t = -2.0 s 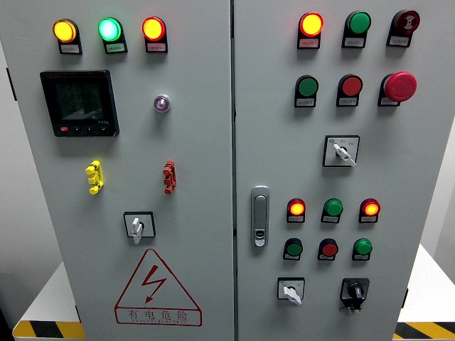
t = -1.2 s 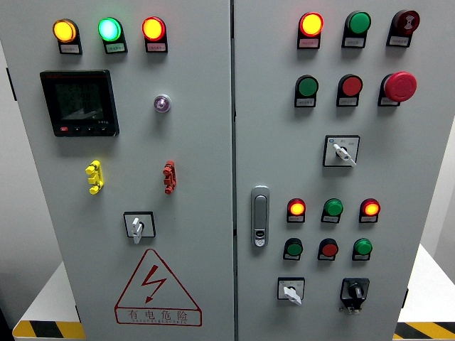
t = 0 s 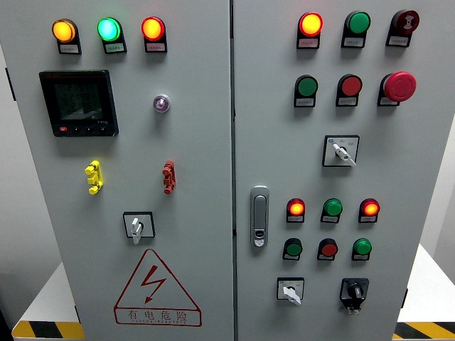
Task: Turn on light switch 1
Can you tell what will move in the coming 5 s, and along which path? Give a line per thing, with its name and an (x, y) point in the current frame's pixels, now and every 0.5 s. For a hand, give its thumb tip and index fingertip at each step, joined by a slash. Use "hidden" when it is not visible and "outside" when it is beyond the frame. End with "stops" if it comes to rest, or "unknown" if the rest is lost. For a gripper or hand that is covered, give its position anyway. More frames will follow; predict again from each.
gray five-fingered robot hand: outside outside outside outside (107, 324)/(121, 300) (119, 290)/(124, 274) (126, 262)/(124, 256) (130, 245)/(126, 245) (132, 236)/(125, 237) (137, 234)/(128, 238) (138, 234)/(129, 240)

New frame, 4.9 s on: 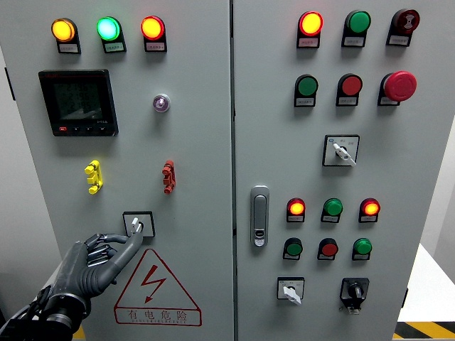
gray five-fingered robot hand: (138, 235)/(129, 240) (139, 230)/(129, 237) (144, 225)/(132, 234) (143, 224)/(132, 234) (140, 226)/(132, 236) (140, 224)/(132, 233) (144, 222)/(133, 233) (146, 222)/(134, 234) (146, 222)/(134, 234) (143, 223)/(134, 233) (142, 223)/(132, 231)

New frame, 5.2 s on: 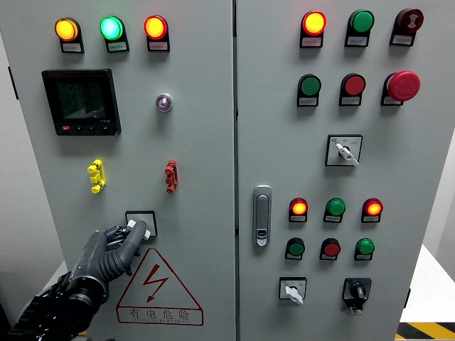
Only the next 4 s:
gray five-fingered robot hand: (141, 223)/(131, 230) (138, 223)/(129, 231) (138, 222)/(128, 232) (144, 223)/(131, 235) (143, 235)/(130, 249) (133, 265)/(121, 275) (111, 332)/(100, 338) outside outside

